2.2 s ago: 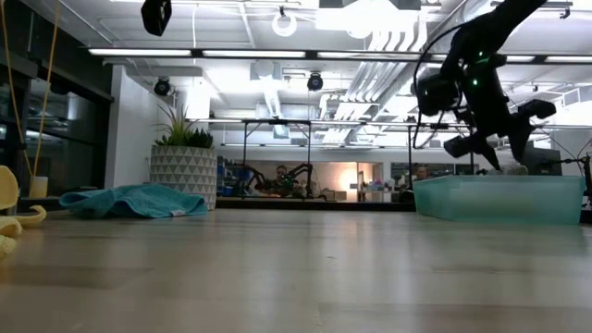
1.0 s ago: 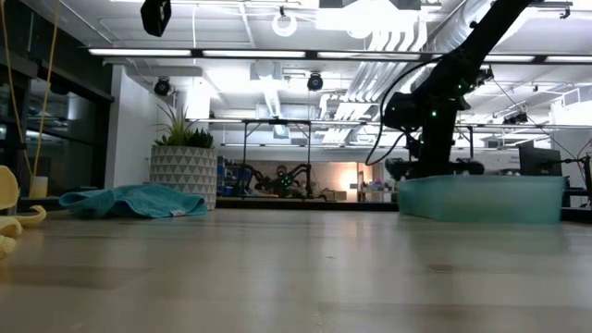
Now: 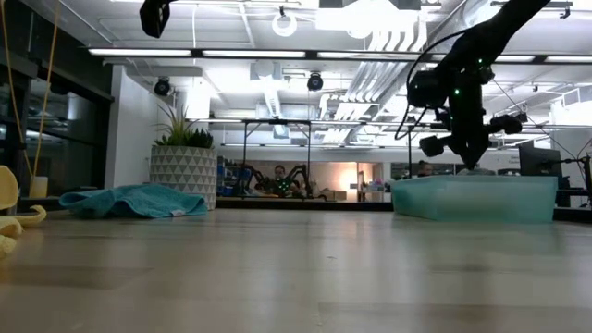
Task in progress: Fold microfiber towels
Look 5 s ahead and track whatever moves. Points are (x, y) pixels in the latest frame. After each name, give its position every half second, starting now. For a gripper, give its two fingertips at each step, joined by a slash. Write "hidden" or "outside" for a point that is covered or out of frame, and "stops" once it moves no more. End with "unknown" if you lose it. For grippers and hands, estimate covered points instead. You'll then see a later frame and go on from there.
teal microfiber towel: (135, 202) (135, 202) (135, 202) (135, 202) (135, 202) (135, 202) (135, 202) (135, 202) (135, 202) (145, 194) (208, 147)
robot's left gripper: outside outside outside (213, 5)/(213, 4) (213, 3)/(213, 3) (210, 5)/(210, 5) (199, 80)/(199, 73) (117, 182)/(120, 189) (110, 206)/(117, 216) (97, 207)/(99, 211) (225, 81)/(225, 81)
robot's right gripper: (471, 170)/(471, 170) (461, 191)/(461, 191) (460, 175)/(460, 175) (392, 94)/(392, 94) (358, 26)/(358, 26) (358, 10)/(358, 10) (359, 10)/(359, 10) (367, 32)/(367, 32) (373, 44)/(373, 44) (373, 46)/(373, 46) (374, 50)/(374, 50)

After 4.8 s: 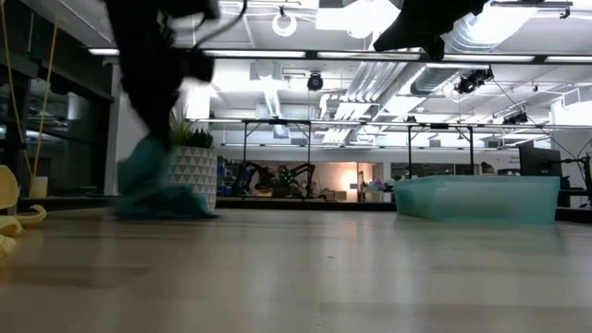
teal microfiber towel: (155, 187) (286, 87) (267, 140) (218, 202) (222, 205) (231, 210) (242, 214) (256, 213) (262, 214) (267, 216) (270, 216)
robot's left gripper: (161, 159)/(161, 159) outside (265, 22)/(265, 22) (157, 173)/(157, 173) (178, 173)/(178, 173) (185, 232)/(185, 232) (176, 234)/(176, 234) (176, 237)/(176, 237) (172, 240)/(172, 240) (179, 237)/(179, 237) (188, 233)/(188, 233)
robot's right gripper: (374, 49)/(374, 49) (374, 49)/(374, 49) (377, 52)/(377, 52) (375, 77)/(376, 77) (326, 149)/(341, 163) (267, 170)/(283, 184) (292, 209)/(294, 210) (320, 221)/(320, 221) (355, 165)/(355, 165) (282, 160)/(291, 169) (275, 212)/(281, 212)

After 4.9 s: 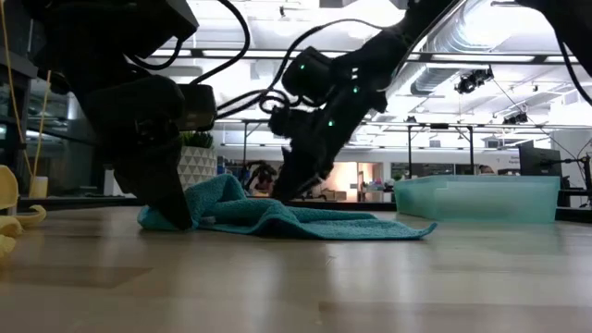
teal microfiber towel: (270, 216) (273, 213) (285, 189) (284, 154) (273, 150) (267, 183) (279, 190) (290, 196) (289, 197) (292, 203) (291, 205)
robot's left gripper: (188, 233)/(188, 233) (190, 232)/(190, 232) (213, 121)/(213, 121) (212, 74)/(212, 74) (191, 74)/(191, 74) (147, 168)/(147, 168) (124, 147)/(124, 147) (203, 144)/(203, 144) (199, 155)/(199, 155) (194, 183)/(194, 183) (196, 181)/(196, 181)
robot's right gripper: (274, 202)/(279, 204) (282, 224)/(284, 224) (303, 132)/(303, 132) (329, 73)/(329, 73) (348, 99)/(348, 99) (380, 145)/(380, 145) (423, 156)/(423, 156) (376, 166)/(376, 166) (376, 175)/(376, 175) (375, 176)/(375, 176) (378, 197)/(378, 197)

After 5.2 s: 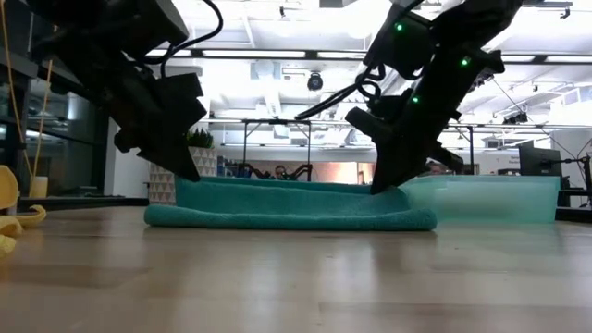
teal microfiber towel: (290, 206) (287, 212) (284, 217) stops
robot's left gripper: (196, 181)/(196, 181) (193, 182)/(198, 183) (203, 124)/(212, 113) (202, 100)/(200, 77) (176, 110)/(156, 101) (162, 176)/(138, 181) (161, 207)/(137, 216) (159, 222)/(135, 232) (162, 221)/(139, 232) (165, 221)/(143, 233) (169, 219)/(155, 228)
robot's right gripper: (376, 196)/(376, 196) (368, 192)/(383, 195) (358, 139)/(371, 143) (400, 110)/(408, 116) (406, 84)/(414, 93) (405, 86)/(415, 95) (404, 85)/(414, 94) (390, 70)/(395, 89) (399, 173)/(389, 177) (425, 229)/(408, 226) (422, 229)/(414, 227)

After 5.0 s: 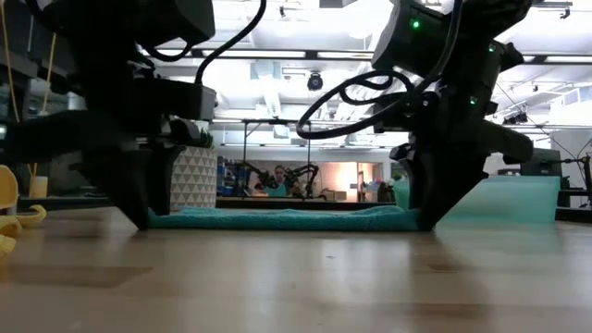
teal microfiber towel: (285, 219) (291, 213) (295, 195) (300, 205) (297, 211) (294, 214) (294, 214) (294, 214) (294, 214) (297, 214) (316, 207)
robot's left gripper: (169, 219)/(155, 228) (128, 217)/(128, 217) (168, 171)/(168, 171) (176, 199)/(176, 199) (177, 192)/(177, 194) (201, 141)/(198, 136) (187, 163)/(181, 158) (134, 195)/(142, 183) (132, 224)/(135, 222) (167, 227)/(167, 227) (194, 221)/(194, 221)
robot's right gripper: (422, 229)/(414, 227) (447, 221)/(447, 221) (421, 184)/(421, 184) (412, 190)/(412, 190) (405, 180)/(411, 184) (418, 165)/(410, 172) (451, 182)/(468, 203) (424, 182)/(453, 211) (394, 203)/(424, 232) (396, 209)/(416, 227) (443, 200)/(444, 201)

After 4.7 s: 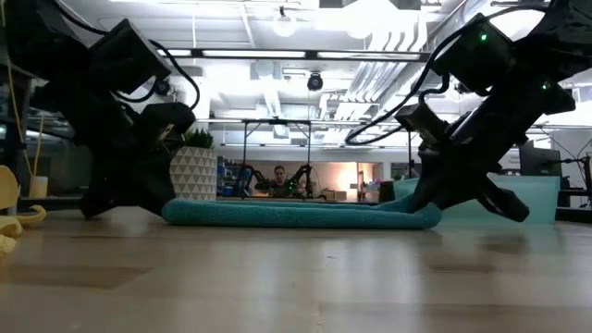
teal microfiber towel: (300, 214) (327, 202) (346, 193) (330, 196) (314, 199) (306, 202) (304, 203) (304, 207) (306, 211) stops
robot's left gripper: (179, 221)/(179, 221) (210, 211)/(210, 211) (240, 226)/(240, 226) (251, 218)/(251, 218) (250, 218)/(250, 218) (236, 197)/(236, 197) (273, 98)/(273, 98) (289, 189)/(289, 189) (271, 206)/(271, 206) (268, 169)/(268, 169) (213, 110)/(213, 110)
robot's right gripper: (409, 218)/(411, 219) (447, 165)/(447, 165) (403, 133)/(403, 133) (316, 141)/(316, 141) (276, 169)/(277, 170) (275, 129)/(300, 159) (352, 120)/(363, 137) (334, 173)/(335, 174) (357, 213)/(357, 213) (355, 129)/(355, 130) (334, 129)/(325, 140)

